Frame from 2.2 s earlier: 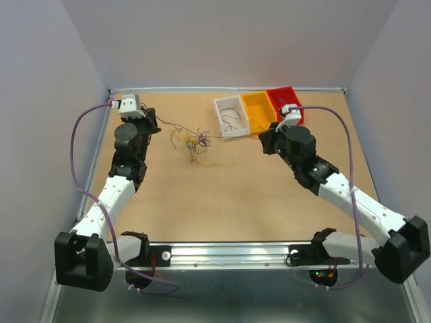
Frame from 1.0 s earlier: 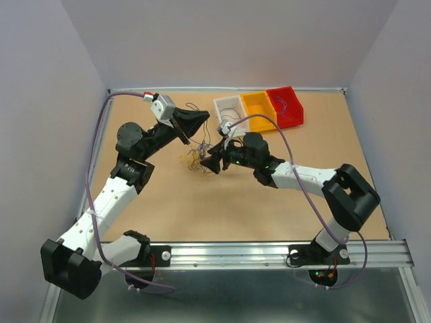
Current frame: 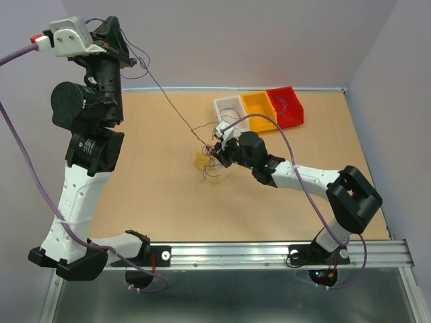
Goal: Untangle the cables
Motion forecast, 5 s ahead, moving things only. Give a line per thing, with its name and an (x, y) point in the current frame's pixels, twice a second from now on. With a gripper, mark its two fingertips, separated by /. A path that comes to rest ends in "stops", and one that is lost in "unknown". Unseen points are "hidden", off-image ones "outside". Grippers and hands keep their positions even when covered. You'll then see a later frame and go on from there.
long dark purple cable: (154, 86) (138, 77) (126, 71) (145, 79) (178, 83) (190, 93) (210, 118) (213, 145) (217, 150) (210, 146) (209, 146)
dark purple cable: (207, 148) (192, 166) (160, 162) (148, 172) (172, 178) (188, 174) (233, 184) (281, 227) stops
dark purple cable: (211, 161) (215, 170) (212, 178) stops
robot's left gripper: (111, 16)/(111, 16) (91, 11)/(91, 11) (91, 22)/(91, 22) (139, 35)/(139, 35) (175, 43)/(175, 43) (177, 48)/(177, 48) (195, 95)/(195, 95) (204, 119)/(204, 119) (209, 121)/(209, 121) (213, 127)/(213, 127) (216, 127)/(216, 127)
robot's right gripper: (212, 152)/(212, 151) (225, 172)/(231, 166) (232, 173)/(248, 161) (208, 157)/(221, 140) (176, 158)/(184, 140) (178, 144)/(178, 144) (203, 123)/(203, 123) (204, 131)/(204, 131) (209, 136)/(210, 134) (206, 140)/(211, 134) (206, 138)/(214, 130)

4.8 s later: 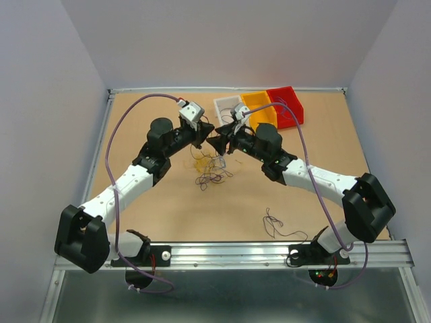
long dark purple cable: (208, 145) (210, 147) (213, 151) (234, 124) (230, 100) (229, 103) (231, 111) (233, 115) (232, 114) stops
robot's left gripper: (214, 126)/(214, 126) (218, 129)/(218, 129) (211, 123)/(219, 130) (195, 117)/(211, 127) stops
robot's right gripper: (206, 139)/(214, 130) (206, 140)/(212, 133) (210, 137)/(210, 137) (239, 110)/(239, 110) (237, 77)/(237, 77) (237, 89)/(237, 89) (230, 112)/(230, 112) (235, 118)/(235, 118) (230, 119)/(233, 119) (230, 115)/(242, 115) (249, 145)/(271, 143)

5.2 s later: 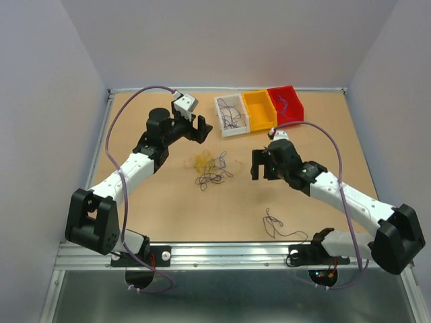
dark purple cable: (281, 227) (281, 227) (281, 227) (281, 227) (280, 228) (278, 230) (257, 220) (241, 155) (238, 106) (236, 115) (235, 118)
robot's left gripper: (196, 116)/(212, 126) (199, 116)/(215, 127) (201, 118)/(216, 129) (200, 118)/(216, 129) (200, 118)/(215, 129) (200, 118)/(215, 129) (199, 118)/(215, 129) (176, 111)/(194, 117) (174, 108)/(192, 113) stops
robot's right gripper: (252, 170)/(274, 168) (249, 203)/(272, 200) (264, 214)/(281, 212) (265, 215)/(277, 214) (260, 218)/(276, 216) (262, 224)/(269, 223) (254, 211)/(254, 211) (234, 138)/(234, 138) (238, 80)/(238, 80) (233, 99)/(233, 99) (228, 119)/(228, 119)

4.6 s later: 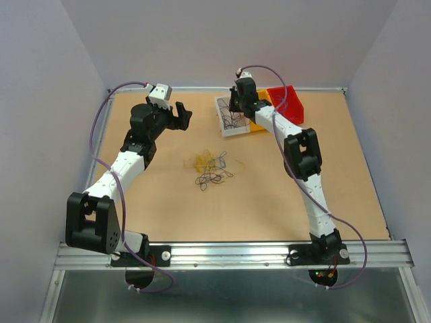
robot's right gripper: (231, 105)/(231, 105) (229, 118)/(229, 118) (226, 106)/(237, 106) (240, 124)/(248, 123) (250, 128)/(255, 128) (249, 131)/(254, 131) (246, 126)/(254, 126) (245, 131)/(250, 131) (246, 132)/(246, 132) (236, 108)/(236, 108) (233, 122)/(233, 122)

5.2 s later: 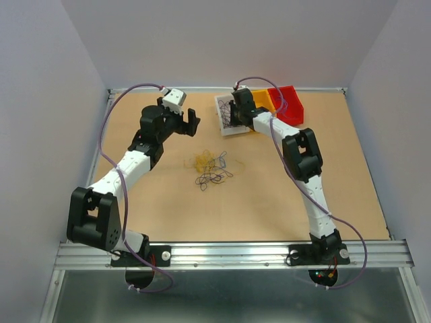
yellow cable: (204, 161) (204, 161) (204, 161) (204, 161) (205, 151) (205, 131) (204, 133) (202, 154) (190, 174) (187, 178) (188, 180)
robot's left gripper: (181, 111)/(200, 119) (187, 116)/(206, 128) (157, 109)/(178, 113) (158, 107)/(178, 111) (163, 107)/(182, 113) (176, 113)/(192, 128) (184, 119)/(196, 137) (197, 132)/(197, 132) (191, 125)/(191, 125) (160, 110)/(172, 113) (159, 110)/(173, 114)
robot's right gripper: (232, 120)/(235, 120) (228, 117)/(244, 115) (212, 152)/(221, 145) (196, 162)/(198, 159) (197, 150)/(197, 150) (200, 131)/(200, 131) (199, 133)/(199, 133) (200, 139)/(203, 135) (212, 142)/(221, 134) (196, 162)/(204, 153) (186, 170)/(190, 163)

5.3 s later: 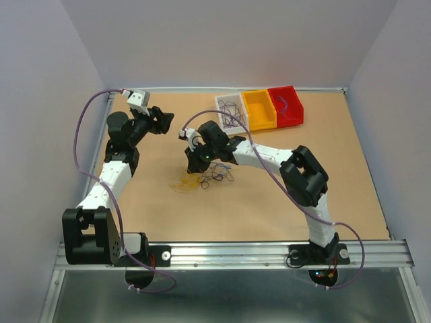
yellow cable: (189, 181) (196, 156) (202, 144) (208, 138) (215, 120) (228, 112) (247, 123) (256, 137) (245, 136) (233, 126) (232, 124)
robot's left gripper: (160, 110)/(173, 114) (176, 113)/(186, 124) (196, 131)/(201, 150) (193, 123)/(203, 142) (176, 115)/(192, 124) (222, 134)/(231, 153) (224, 125)/(224, 125) (203, 117)/(213, 127) (219, 129)/(227, 147) (220, 129)/(230, 145) (231, 135)/(234, 142)
robot's right gripper: (187, 172)/(187, 172) (196, 136)/(196, 136) (201, 126)/(201, 126) (207, 115)/(207, 115) (226, 93)/(226, 93) (239, 87)/(239, 87) (252, 100)/(252, 100) (289, 114)/(289, 114) (255, 111)/(255, 111) (244, 106)/(244, 106) (243, 102)/(243, 102)

